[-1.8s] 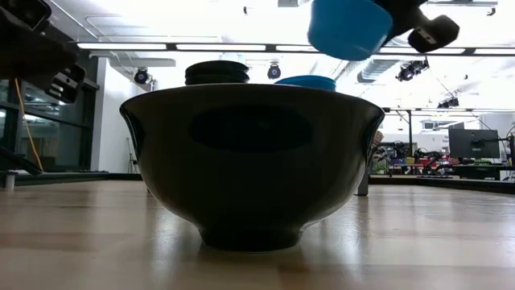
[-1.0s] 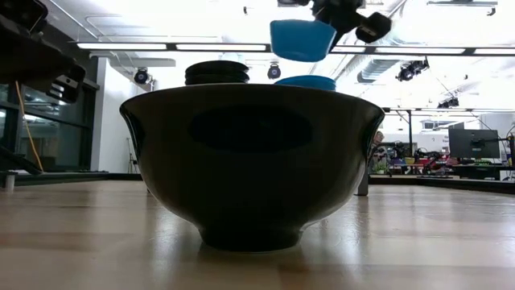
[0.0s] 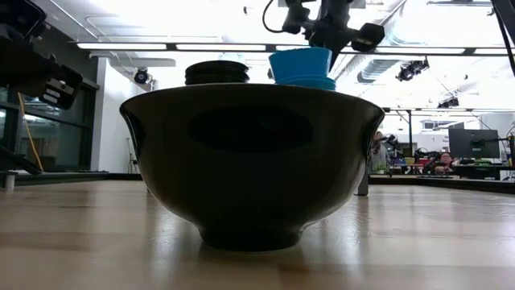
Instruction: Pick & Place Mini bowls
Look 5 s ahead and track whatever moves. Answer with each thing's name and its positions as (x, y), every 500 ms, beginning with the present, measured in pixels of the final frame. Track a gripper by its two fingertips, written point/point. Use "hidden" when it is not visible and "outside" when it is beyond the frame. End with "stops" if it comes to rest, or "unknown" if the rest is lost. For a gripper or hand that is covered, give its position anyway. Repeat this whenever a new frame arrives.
blue plastic bowl: (301, 65) (303, 81) (300, 82) stops
robot's right gripper: (329, 72)/(329, 72) (332, 87)/(332, 87) (326, 86)/(327, 87) (326, 69)/(338, 73) (338, 42)/(339, 42) (322, 55)/(322, 55) (319, 67)/(319, 67) (317, 75)/(317, 75) (307, 55)/(307, 55) (313, 30)/(313, 30) outside

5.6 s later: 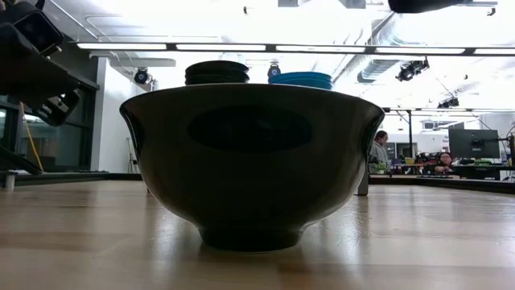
black footed bowl: (252, 161) (252, 161) (252, 161) (252, 161) (252, 161) (252, 161) (250, 161) (268, 65) (273, 2) (260, 1) (234, 1)
robot's left gripper: (64, 88)/(55, 80) (62, 110)/(52, 104) (62, 65)/(48, 60) (63, 28)/(51, 23) (59, 25)/(45, 21) (52, 21)/(37, 17) stops
robot's right gripper: outside outside outside (319, 3)/(319, 3) (348, 81)/(382, 90) (329, 167)/(391, 183) (350, 168)/(363, 172) (362, 97)/(364, 97) outside (285, 1)/(285, 1) (248, 12)/(248, 12)

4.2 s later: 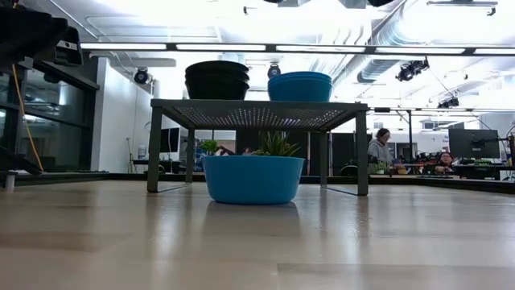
black footed bowl: (275, 0) (250, 1) (229, 2) (227, 8) (225, 26) (224, 44) (223, 53) (222, 55) (220, 61) (216, 68) (216, 68)
robot's right gripper: outside (266, 7)/(266, 7) (245, 15)/(245, 15) (245, 23)/(245, 23) (246, 60)/(246, 60) (246, 58)/(246, 58) (248, 59)/(248, 59) (250, 62)/(251, 62) (242, 58)/(245, 60) (239, 57)/(249, 64) (251, 33)/(259, 40)

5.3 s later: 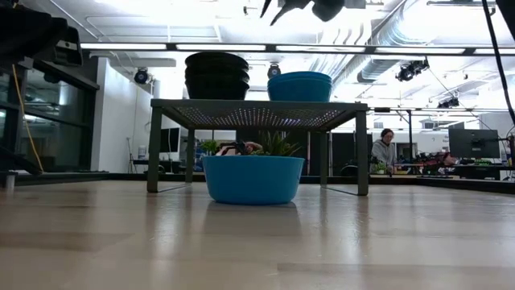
blue plastic bowl: (253, 179) (253, 179) (253, 179) (253, 178) (253, 176) (253, 175) (237, 135) (266, 30) (275, 17) (286, 60) (295, 70)
robot's right gripper: (262, 17)/(269, 23) (274, 33)/(287, 40) (275, 133)/(313, 149) (281, 162)/(316, 177) (292, 167)/(307, 173) (300, 170)/(301, 170) (292, 143)/(292, 143) (312, 41)/(312, 41) (311, 19)/(311, 19) (316, 53)/(316, 53) (338, 63)/(338, 63)

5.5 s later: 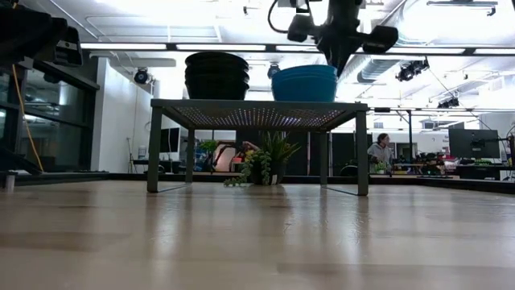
robot's right gripper: (335, 81)/(335, 81) (324, 79)/(333, 82) (347, 48)/(355, 52) (388, 51)/(393, 56) (385, 64)/(388, 74) (378, 27)/(374, 43) outside/(397, 8) (407, 22)/(397, 35) (427, 33)/(416, 48) (432, 28)/(420, 44) (432, 28)/(420, 44)

